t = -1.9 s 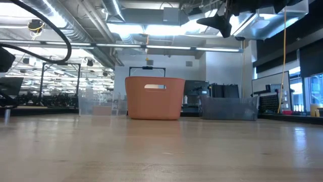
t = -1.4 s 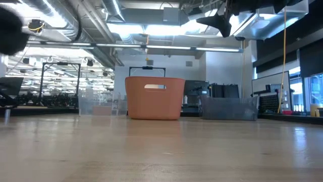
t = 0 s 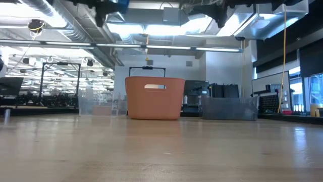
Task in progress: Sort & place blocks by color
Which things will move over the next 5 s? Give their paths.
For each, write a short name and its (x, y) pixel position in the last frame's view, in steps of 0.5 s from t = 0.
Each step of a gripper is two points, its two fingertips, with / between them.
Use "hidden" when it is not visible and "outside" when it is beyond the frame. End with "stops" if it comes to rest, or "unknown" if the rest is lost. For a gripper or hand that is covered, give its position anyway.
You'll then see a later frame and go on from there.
blue block: (123, 4) (153, 11) (165, 10) (165, 6) (164, 5) (166, 6) (169, 7) (175, 14) (197, 38) (219, 63) (225, 84)
robot's left gripper: (127, 6)/outside (160, 13)/(160, 5) (169, 12)/(170, 3) (169, 9)/outside (167, 6)/outside (168, 8)/outside (168, 8)/outside (162, 15)/outside (138, 14)/outside (125, 31)/(126, 16) (125, 30)/(126, 15)
robot's right gripper: outside/(193, 9) outside/(174, 19) (166, 2)/(166, 26) outside/(158, 13) outside/(165, 12) outside/(161, 14) (160, 2)/(161, 13) (173, 8)/(174, 18) (209, 23)/(211, 30) (221, 63)/(226, 67) (223, 85)/(230, 89)

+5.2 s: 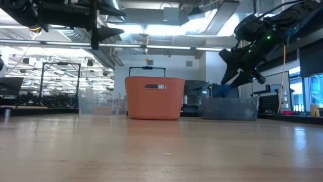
pale pink block: hidden hidden hidden hidden hidden hidden hidden (104, 39) (153, 1) (147, 12) (121, 60)
robot's left gripper: (125, 30)/(126, 15) (125, 29)/(126, 14) (126, 24)/(125, 8) (57, 59)/(47, 48) outside outside outside (122, 33)/(121, 25) outside (153, 4)/outside (124, 64)/(127, 63)
robot's right gripper: (222, 84)/(229, 88) (219, 77)/(227, 83) outside/(214, 3) outside outside/(217, 11) outside/(217, 12) outside/(217, 12) outside/(217, 13) outside outside outside/(209, 12)

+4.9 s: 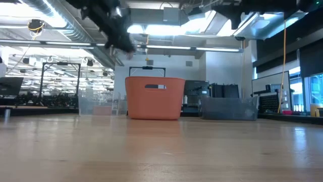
pale pink block: (125, 52) (106, 96) (107, 97) (107, 105) (106, 108) stops
robot's left gripper: (133, 51)/(135, 49) (107, 94)/(110, 94) (109, 94)/(112, 94) (107, 94)/(115, 94) (129, 59)/(136, 52) (127, 15)/outside (125, 11)/outside (125, 8)/outside stops
robot's right gripper: outside/(211, 9) (207, 6)/(205, 19) (207, 5)/(205, 19) (207, 5)/(205, 19) (207, 5)/(205, 19) (209, 2)/(206, 16) (209, 0)/(206, 15) outside/(206, 10) outside/(206, 9) outside/(206, 10) outside/(209, 2)

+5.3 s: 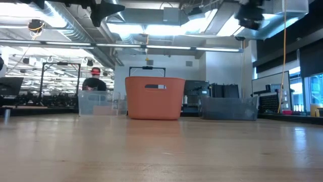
blue block: hidden hidden hidden hidden hidden (213, 39) (205, 27) (190, 8) (197, 10) (205, 15) (208, 17)
robot's right gripper: outside/(235, 17) (315, 31)/(318, 47) outside outside outside (248, 58)/(250, 66) (188, 11)/(188, 20) (187, 6)/(187, 15) (192, 7)/(192, 16) (204, 15)/(204, 23) (204, 17)/(205, 25)

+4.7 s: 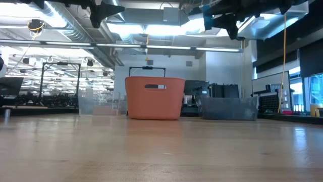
blue block: (207, 18) (209, 17) (211, 22) (213, 30) (224, 48) (231, 66) (231, 85) hidden hidden hidden hidden
robot's right gripper: (204, 16)/(204, 24) (206, 16)/(206, 24) (207, 21)/(208, 29) (208, 24)/(208, 31) (221, 53)/(225, 57) (227, 66)/(233, 69) (226, 86)/(233, 88) (220, 94)/(234, 96) (210, 71)/(219, 78) (206, 10)/(205, 28) outside/(203, 15)

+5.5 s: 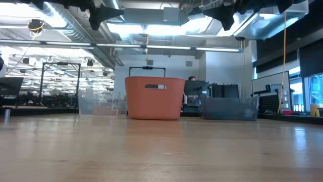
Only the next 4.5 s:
robot's left gripper: (124, 12)/outside (124, 11)/outside (124, 10)/outside (123, 15)/outside (123, 14)/outside (123, 14)/outside (123, 14)/outside (123, 14)/outside (123, 14)/outside (123, 16)/(121, 0)
robot's right gripper: outside/(203, 13) outside/(203, 13) outside/(203, 13) outside/(203, 13) outside/(203, 13) outside/(226, 12) outside outside outside outside

